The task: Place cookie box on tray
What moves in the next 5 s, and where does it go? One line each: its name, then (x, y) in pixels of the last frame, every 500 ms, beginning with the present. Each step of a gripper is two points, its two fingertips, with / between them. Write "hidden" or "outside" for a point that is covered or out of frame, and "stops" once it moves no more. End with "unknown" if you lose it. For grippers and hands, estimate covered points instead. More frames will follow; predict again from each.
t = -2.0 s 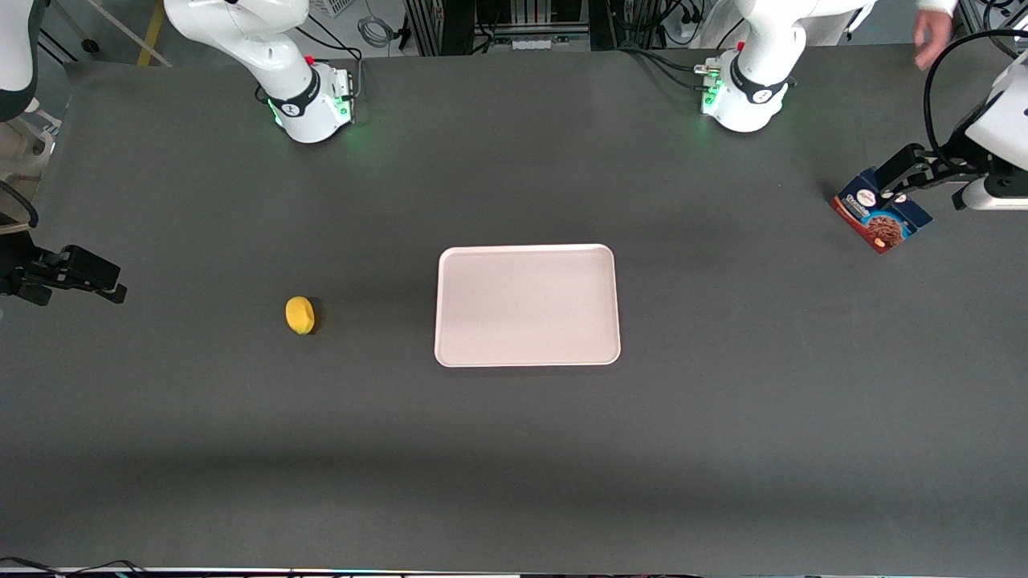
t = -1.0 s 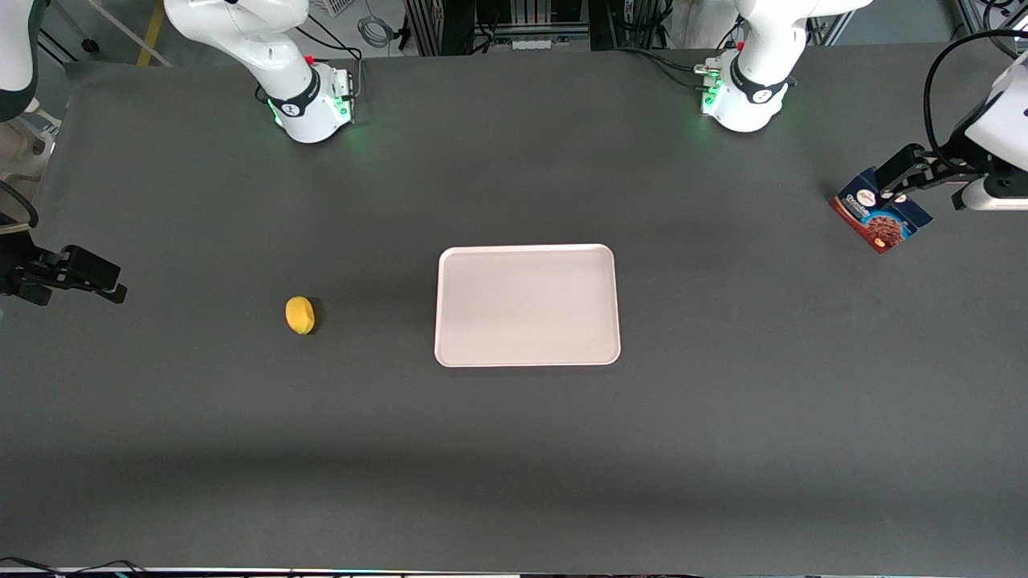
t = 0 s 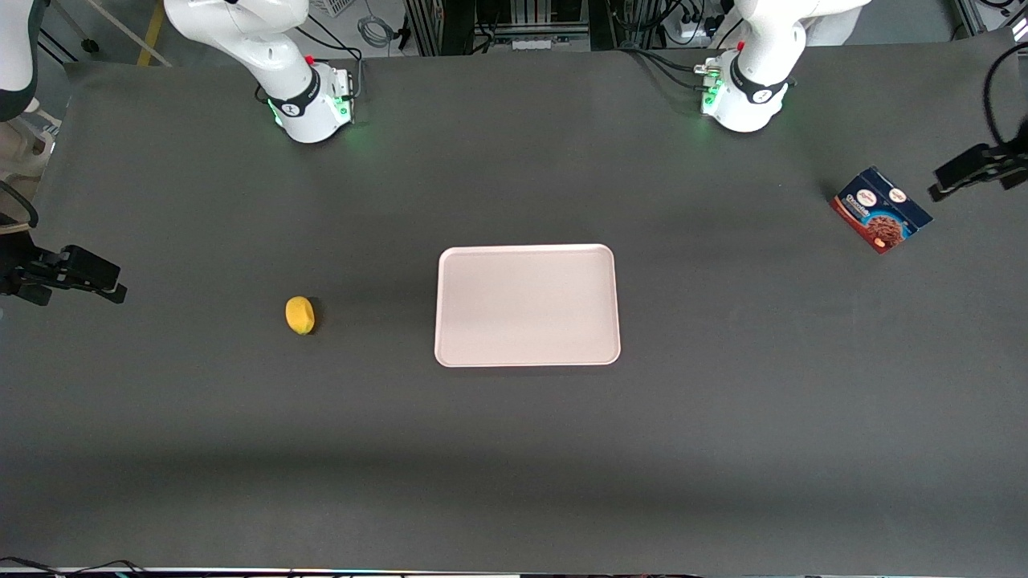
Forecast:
right gripper: (936, 173)/(932, 196) (959, 172)/(964, 180) (932, 183)/(938, 191) (919, 185)/(925, 193) (903, 189)/(909, 198) (893, 192)/(900, 200) (882, 198)/(890, 207) (874, 204)/(882, 214) stops

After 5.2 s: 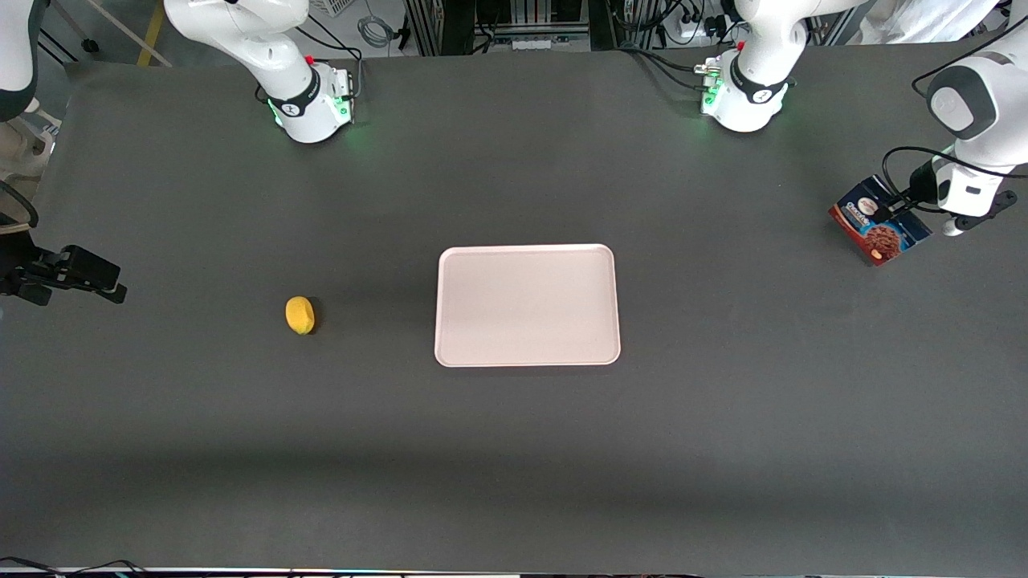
blue and red cookie box: (880, 220) (877, 234) (823, 245) (736, 254) (649, 261) (603, 281) (586, 293) stops
right gripper: (872, 212)/(879, 220) (868, 225)/(874, 233) (811, 233)/(820, 240) (722, 237)/(735, 243) (634, 243)/(651, 247) (589, 273)/(610, 274) (573, 290)/(596, 290) (574, 295)/(598, 295) (571, 295)/(600, 295) (565, 299)/(601, 300) (603, 295)/(627, 307)

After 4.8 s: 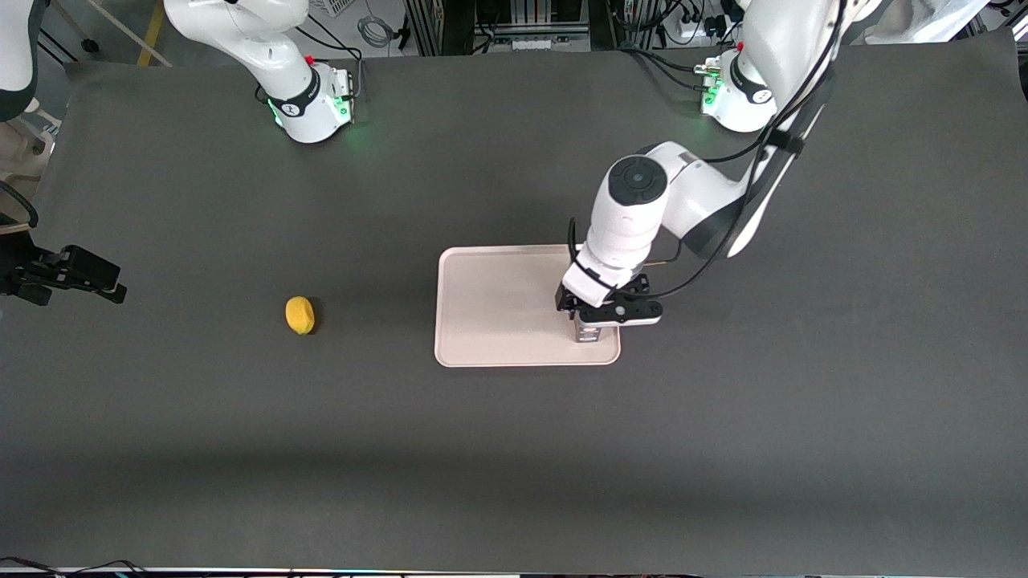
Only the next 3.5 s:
right gripper: (562, 302)/(598, 305) (665, 286)/(671, 310) (808, 248)/(818, 273) (876, 214)/(882, 240) (871, 181)/(875, 209) (863, 179)/(867, 208) stops

